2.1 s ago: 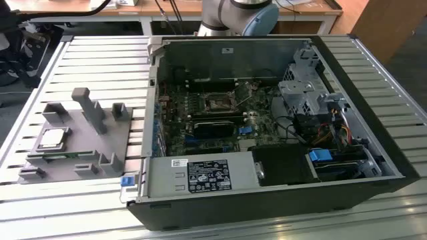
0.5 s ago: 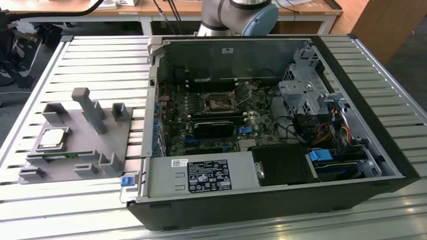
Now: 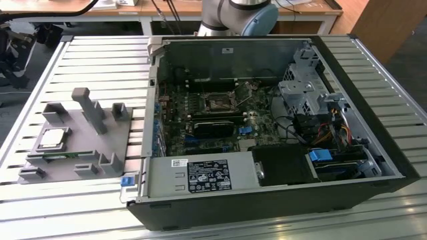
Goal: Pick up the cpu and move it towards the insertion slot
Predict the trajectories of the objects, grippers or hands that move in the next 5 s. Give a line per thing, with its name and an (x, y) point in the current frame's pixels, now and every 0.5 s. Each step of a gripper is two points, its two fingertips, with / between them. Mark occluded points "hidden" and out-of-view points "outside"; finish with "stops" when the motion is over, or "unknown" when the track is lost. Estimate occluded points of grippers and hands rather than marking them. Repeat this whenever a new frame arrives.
gripper: (22, 84)/(22, 84) (17, 85)/(16, 85) (11, 85)/(10, 85) (8, 86)/(8, 86) (13, 87)/(5, 88) (21, 88)/outside (27, 88)/outside (32, 88)/outside (33, 89)/outside (34, 91)/outside (35, 92)/outside

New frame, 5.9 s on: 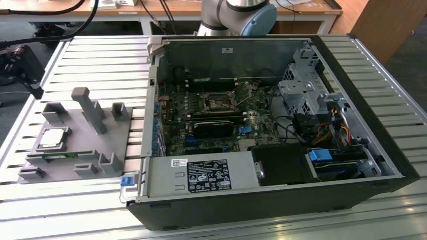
gripper: (37, 95)/outside (38, 97)/outside (39, 99)/outside (40, 101)/outside (40, 102)/(0, 105) (41, 104)/(2, 106) (42, 105)/(3, 108) (43, 107)/(4, 109) (44, 108)/(5, 110) stops

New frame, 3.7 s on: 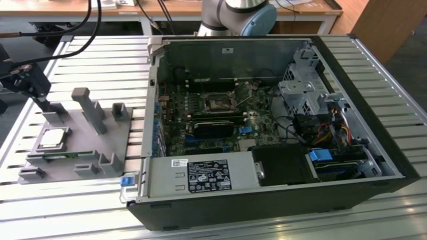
gripper: (43, 107)/(4, 109) (44, 108)/(5, 111) (45, 110)/(7, 112) (46, 111)/(8, 113) (47, 112)/(9, 114) (48, 113)/(10, 115) (49, 114)/(11, 117) (49, 115)/(12, 118) (51, 117)/(14, 120) (52, 119)/(16, 121) (54, 121)/(18, 123)

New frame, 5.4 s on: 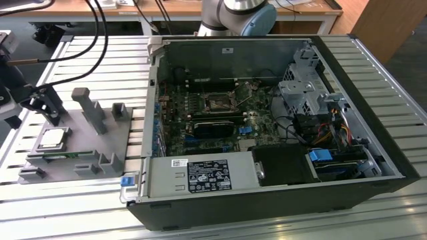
gripper: (55, 122)/(19, 125) (56, 124)/(20, 126) (57, 125)/(22, 127) (58, 126)/(23, 129) (59, 127)/(25, 130) (60, 129)/(26, 131) (61, 130)/(27, 132) (62, 131)/(28, 133) (63, 132)/(30, 135) stops

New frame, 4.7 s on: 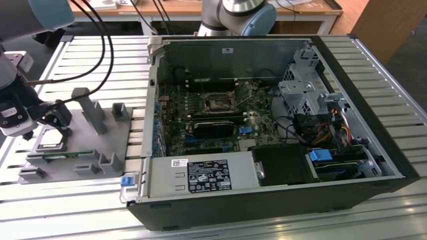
gripper: (64, 134)/(31, 136) (65, 135)/(32, 137) (66, 135)/(33, 138) (66, 137)/(34, 139) (67, 137)/(35, 140) (66, 138)/(38, 140) stops

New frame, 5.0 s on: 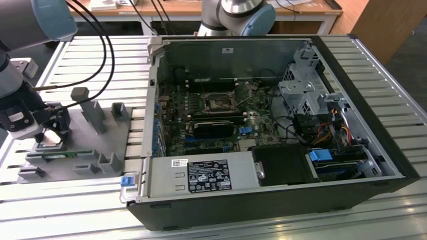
silver square CPU chip: (51, 137) (51, 137) (51, 137) (51, 137) (50, 136) (49, 134) (48, 133) (47, 131) (46, 131) stops
gripper: (65, 137)/(40, 139) (63, 138)/(42, 139) (63, 138)/(43, 139) (63, 138)/(43, 139) (62, 137)/(42, 138) (61, 136)/(41, 137) (60, 135)/(40, 136) (60, 134)/(39, 135) (59, 133)/(38, 135) stops

